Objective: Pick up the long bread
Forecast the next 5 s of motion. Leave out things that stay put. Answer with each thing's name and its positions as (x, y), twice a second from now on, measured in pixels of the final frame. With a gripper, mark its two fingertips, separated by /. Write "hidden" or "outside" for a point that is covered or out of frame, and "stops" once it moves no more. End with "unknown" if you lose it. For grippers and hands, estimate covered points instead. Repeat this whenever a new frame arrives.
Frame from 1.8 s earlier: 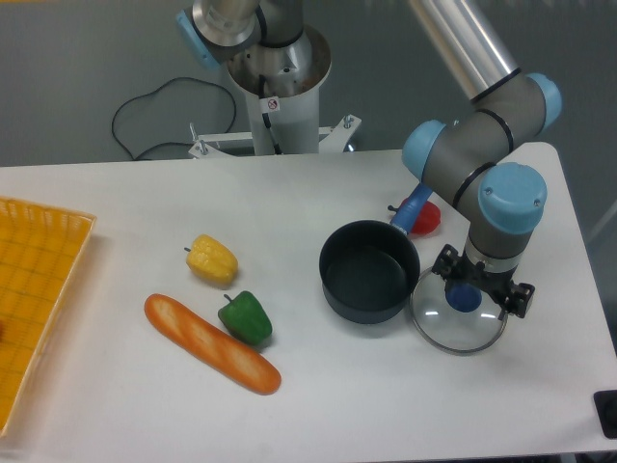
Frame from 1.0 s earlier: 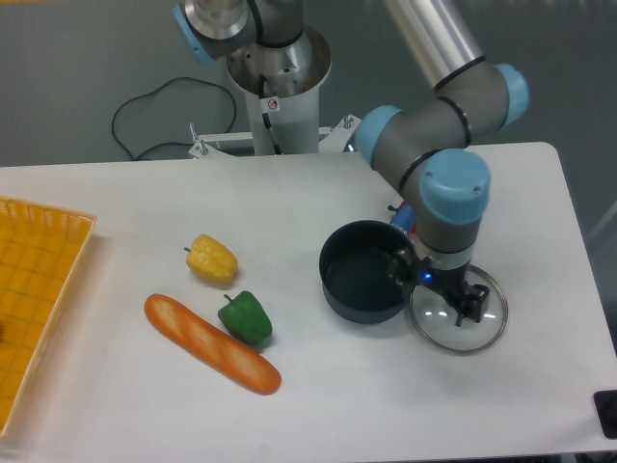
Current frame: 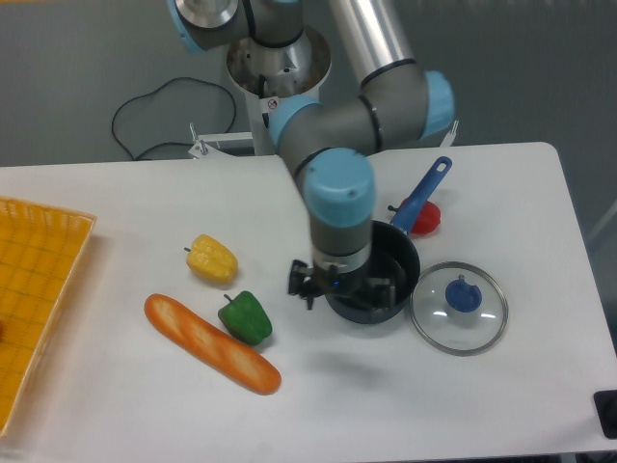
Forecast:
gripper: (372, 313)/(316, 304) (303, 326)/(248, 330) (284, 324)/(231, 339) (280, 331)/(232, 355) (265, 340)/(217, 362) (260, 346)/(212, 368) (261, 347)/(213, 368) (257, 349)/(209, 369) (249, 352)/(213, 367) (244, 355)/(219, 366) (237, 355)/(220, 363)

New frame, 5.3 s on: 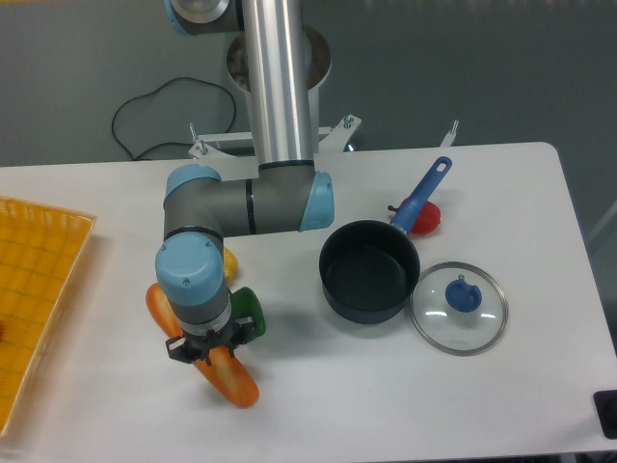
gripper: (228, 352)/(208, 359) (248, 348)/(211, 362) (247, 350)/(210, 364) (247, 349)/(205, 364) (251, 347)/(200, 364) (249, 348)/(199, 365) (248, 351)/(199, 368) (242, 355)/(203, 369) (226, 362)/(215, 367) (223, 364)/(215, 366) (214, 357)/(208, 358)

